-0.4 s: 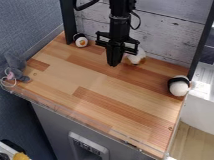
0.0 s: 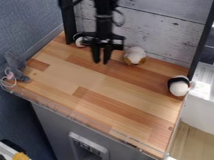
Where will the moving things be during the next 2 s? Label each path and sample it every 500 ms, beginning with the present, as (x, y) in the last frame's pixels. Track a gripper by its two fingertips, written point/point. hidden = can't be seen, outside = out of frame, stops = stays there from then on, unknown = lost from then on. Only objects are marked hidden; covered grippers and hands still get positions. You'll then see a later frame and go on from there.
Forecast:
black robot gripper: (97, 62)/(105, 64) (63, 64)/(83, 60) (52, 56)/(73, 50) (52, 56)/(73, 51) (52, 56)/(73, 53)

